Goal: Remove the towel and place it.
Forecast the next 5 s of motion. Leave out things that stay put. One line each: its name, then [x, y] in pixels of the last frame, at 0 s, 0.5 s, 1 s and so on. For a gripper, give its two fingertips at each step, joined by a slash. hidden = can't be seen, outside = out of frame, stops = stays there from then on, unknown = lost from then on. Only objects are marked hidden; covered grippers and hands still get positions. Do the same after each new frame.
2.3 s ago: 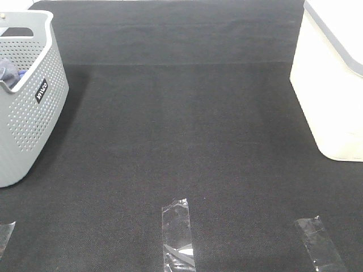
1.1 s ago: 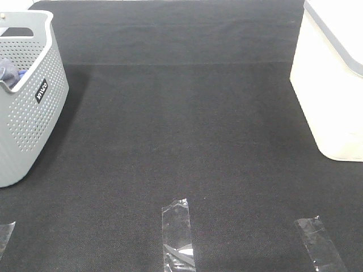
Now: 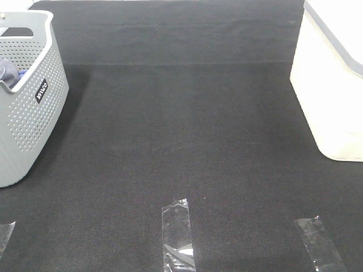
grey towel: [7, 74] [7, 74] [7, 74] [7, 74] [7, 74] [7, 74] [7, 74] [7, 74] [7, 72] [7, 68] [7, 65]

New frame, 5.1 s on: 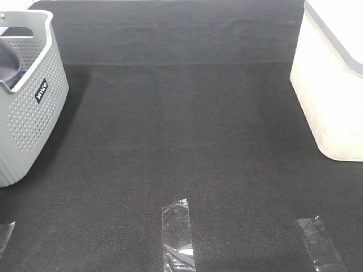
grey towel: [7, 64] [13, 44] [58, 29] [103, 52] [120, 62] [129, 66] [138, 71] [139, 80] [134, 87] [136, 87] [138, 87]
right gripper: outside outside outside outside outside outside outside [226, 128]/[242, 104] [196, 164]/[213, 135] [194, 168]/[208, 145] [201, 171]/[206, 161]

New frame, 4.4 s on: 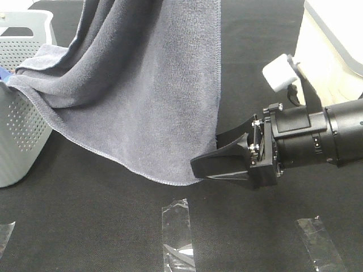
grey towel: [136, 87] [137, 87] [138, 88] [137, 88] [136, 88] [139, 86] [148, 83] [157, 80] [167, 73] [176, 63] [186, 52]
right gripper: [192, 168]/[209, 142] [199, 170]/[207, 158] [203, 177]/[206, 171] [206, 176]/[208, 170] [208, 172]/[210, 165] [221, 163]/[223, 158] [259, 138]/[259, 132] [297, 113]/[296, 107] outside outside outside

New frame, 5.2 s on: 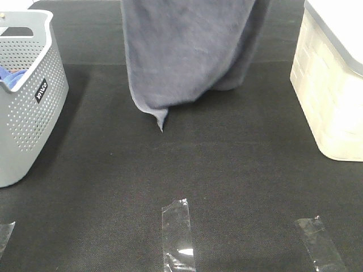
grey towel: [190, 48] [203, 56] [201, 50] [192, 38] [193, 47] [193, 61] [192, 78] [183, 117] [177, 166] [174, 196] [172, 196]
left gripper: outside outside outside outside outside outside [70, 65]/[76, 63] [53, 133]/[59, 130] outside outside outside
right gripper: outside outside outside outside outside outside [299, 50]/[295, 45] [329, 119]/[325, 113] [348, 194]/[345, 187] [353, 237]/[352, 229] outside

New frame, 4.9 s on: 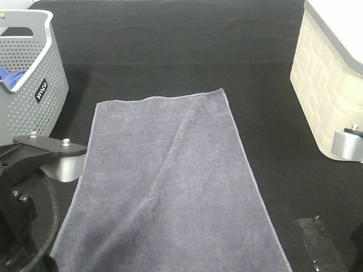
left gripper: outside outside outside outside outside outside outside outside [125, 250]/[136, 233] [136, 197]/[143, 185] [112, 97]/[119, 88]
right gripper: outside outside outside outside [288, 262]/[290, 253] [259, 253]/[254, 242] [246, 240]/[242, 228] [234, 227]/[230, 214] [223, 230]/[220, 216] [214, 196]/[211, 185] [238, 129]/[220, 122]

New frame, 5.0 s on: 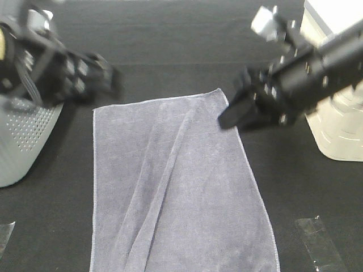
left gripper: [112, 97]/[119, 88] [86, 83]/[113, 82] [91, 83]/[120, 85] [90, 98]/[117, 99] [85, 107]/[111, 109] [83, 112]/[107, 115] [91, 111]/[103, 113] [98, 109]/[102, 109] [103, 104]/[107, 104] [107, 103]/[111, 102] [110, 101]/[114, 101]
right gripper: [238, 129]/[220, 122] [241, 77]/[222, 72] [241, 71]/[221, 66] [242, 76]/[222, 72] [242, 77]/[222, 73] [242, 77]/[222, 73] [242, 76]/[222, 72] [238, 68]/[218, 64] [229, 56]/[209, 55] [232, 76]/[212, 77] [233, 89]/[214, 92]

